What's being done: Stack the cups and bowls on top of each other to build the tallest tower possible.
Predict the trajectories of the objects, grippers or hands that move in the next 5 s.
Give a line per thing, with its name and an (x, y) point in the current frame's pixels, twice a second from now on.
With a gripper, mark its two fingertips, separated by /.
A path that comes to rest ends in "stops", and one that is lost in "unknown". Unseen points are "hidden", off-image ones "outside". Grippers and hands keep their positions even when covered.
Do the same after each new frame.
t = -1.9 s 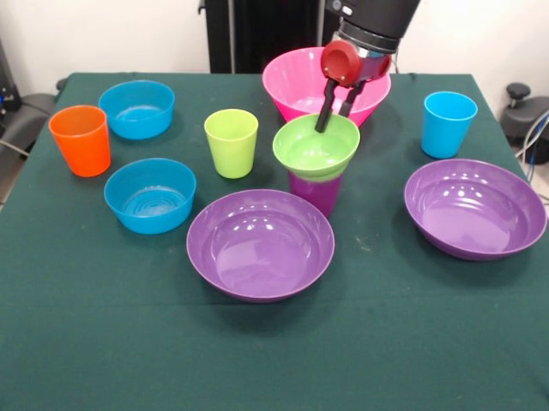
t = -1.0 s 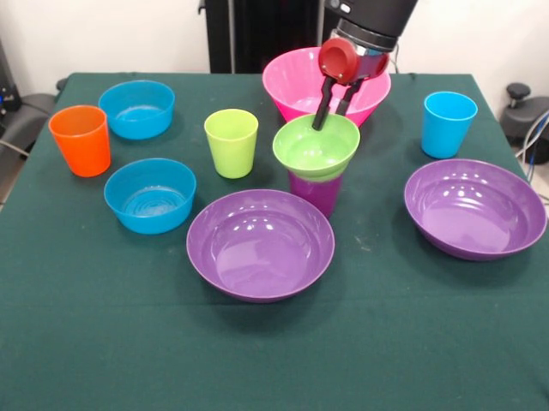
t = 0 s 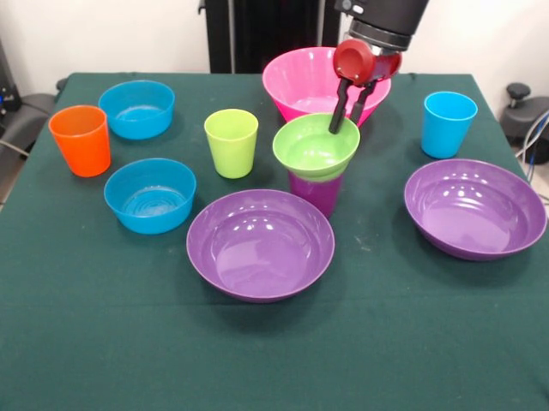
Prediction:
green bowl: (316, 144) (316, 144) (316, 144) (316, 144) (316, 144) (316, 144) (316, 144) (316, 144) (327, 141) (355, 148) (382, 159)
purple cup: (314, 188) (314, 188) (314, 188) (314, 188) (314, 188) (314, 188) (314, 188) (314, 188) (318, 184) (328, 182) (338, 183)
light green cup: (315, 179) (315, 179) (315, 179) (315, 179) (315, 179) (315, 179) (315, 179) (315, 179) (320, 174) (335, 173) (350, 176)
gripper: (353, 125)/(340, 129) (355, 124)/(342, 128) (353, 123)/(339, 127) (349, 121)/(336, 125) (345, 120)/(332, 123) (345, 120)/(331, 123) (346, 124)/(333, 127) (349, 136)/(334, 141) (358, 146)/(342, 152) (375, 149)/(359, 157) (385, 149)/(370, 157)

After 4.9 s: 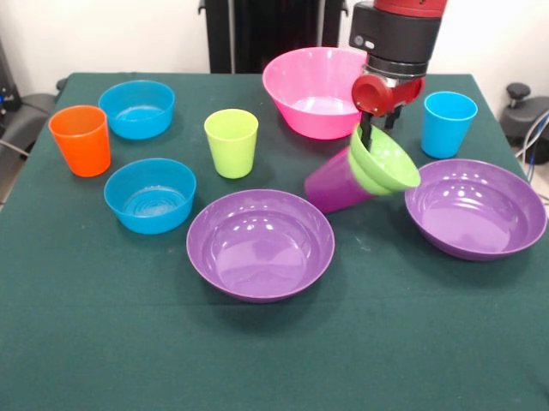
green bowl: (383, 159) (375, 156) (341, 152) (323, 144) (326, 142) (330, 142) (326, 140) (317, 140) stops
purple cup: (339, 182) (334, 183) (318, 183) (311, 183) (313, 182) (315, 182) (312, 182) stops
light green cup: (351, 176) (345, 176) (323, 174) (312, 173) (315, 172) (317, 172) (313, 172) stops
gripper: (384, 150)/(369, 157) (374, 138)/(360, 144) (347, 132)/(331, 136) (336, 149)/(320, 155) (354, 160)/(339, 167) (354, 160)/(339, 167) (352, 157)/(335, 163) (337, 124)/(317, 129) (339, 97)/(318, 101) (333, 66)/(308, 69) (305, 73)/(278, 79)

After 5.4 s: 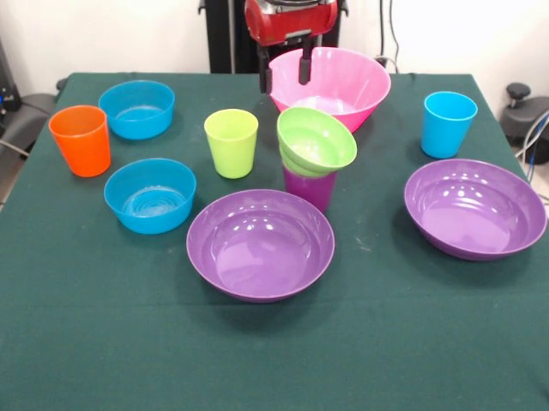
gripper: (303, 82)/(275, 88) (307, 94)/(282, 102) (314, 101)/(290, 110) (317, 101)/(292, 111) (316, 99)/(291, 109) (293, 85)/(269, 95) (264, 73)/(240, 84) (274, 76)/(248, 87) (279, 81)/(279, 81) (286, 80)/(286, 80) (286, 83)/(286, 83)

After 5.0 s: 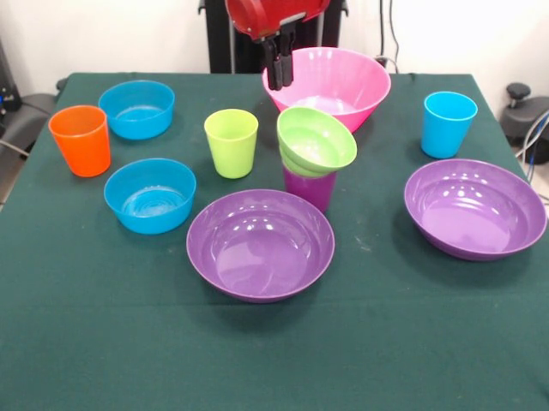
gripper: (286, 83)/(286, 83) (287, 100)/(287, 100) (282, 106)/(282, 106) (277, 112)/(277, 112) (292, 117)/(292, 117) (281, 119)/(281, 119) (272, 120)/(272, 120) (260, 122)/(260, 122) (259, 122)/(259, 122) (268, 119)/(268, 119) (273, 115)/(273, 115)

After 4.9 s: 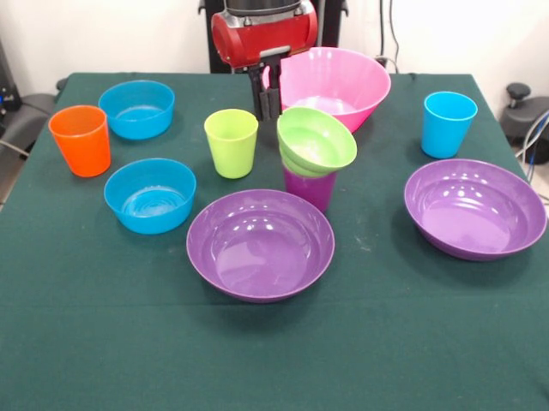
gripper: (274, 115)/(274, 115) (273, 115)/(273, 115) (273, 115)/(273, 115) (280, 122)/(280, 122) (286, 127)/(286, 127) (295, 129)/(295, 129) (296, 132)/(296, 132) (287, 133)/(287, 133) (287, 133)/(287, 133) (287, 134)/(287, 134) (300, 136)/(300, 136)

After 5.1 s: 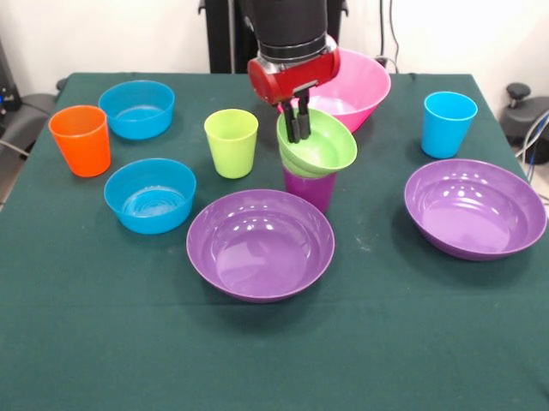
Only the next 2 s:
gripper: (304, 136)/(304, 136) (309, 126)/(309, 126) (308, 122)/(308, 122) (315, 126)/(315, 126) (311, 130)/(311, 130)

